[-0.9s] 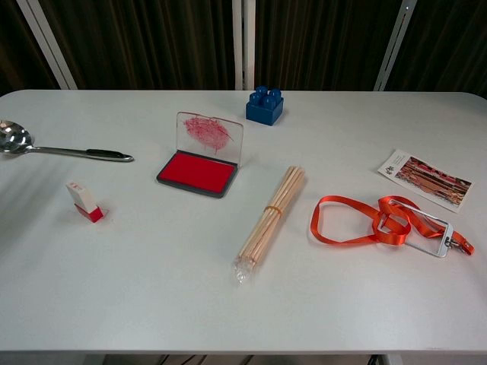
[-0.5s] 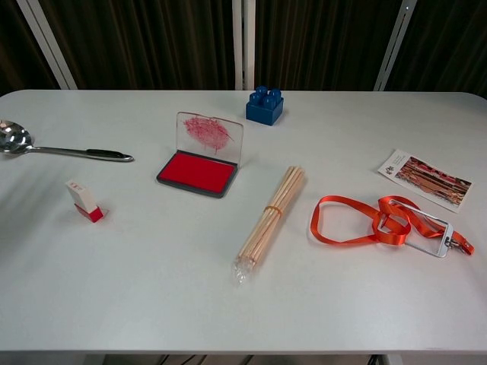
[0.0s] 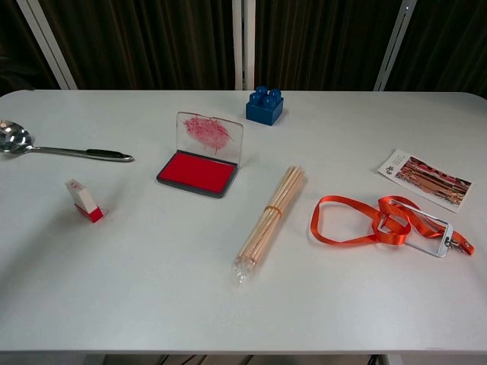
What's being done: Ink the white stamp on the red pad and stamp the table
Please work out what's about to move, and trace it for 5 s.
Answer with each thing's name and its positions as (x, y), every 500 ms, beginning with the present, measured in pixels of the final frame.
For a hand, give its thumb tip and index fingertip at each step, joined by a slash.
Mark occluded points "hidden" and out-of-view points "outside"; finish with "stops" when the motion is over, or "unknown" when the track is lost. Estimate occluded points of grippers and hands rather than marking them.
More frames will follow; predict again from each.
white stamp with red base: (84, 202) (84, 202) (84, 202) (84, 202) (84, 202) (84, 202) (83, 202) (85, 190) (122, 155) (165, 152) (186, 153)
robot hand: outside (74, 211)/(130, 155) (69, 212)/(107, 178) (74, 208)/(98, 186) (78, 206)/(95, 190) (80, 206)/(88, 194) (81, 207)/(86, 195) (84, 196)/(88, 183) (122, 159)/(125, 146) (167, 155)/(169, 143) (188, 155)/(190, 142)

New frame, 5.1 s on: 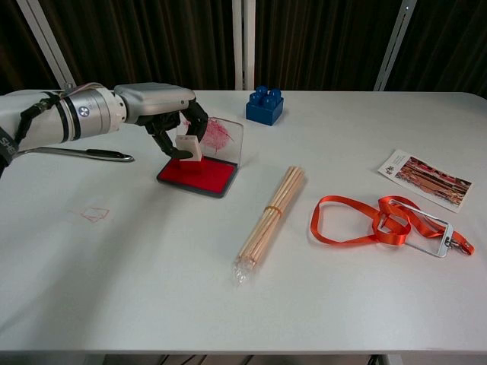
white stamp with red base: (189, 153) (192, 160) (190, 157) (150, 155) (90, 184) (79, 201) (82, 202) (90, 197) (85, 201) (78, 206) (78, 206)
robot hand: (192, 155)/(194, 142) (195, 164)/(197, 152) (193, 161)/(196, 148) (150, 162)/(154, 147) (90, 190)/(94, 177) (79, 207)/(84, 193) (79, 208)/(88, 193) (75, 205)/(99, 182) (68, 205)/(92, 187) (49, 192)/(74, 178) (0, 144)/(34, 125)

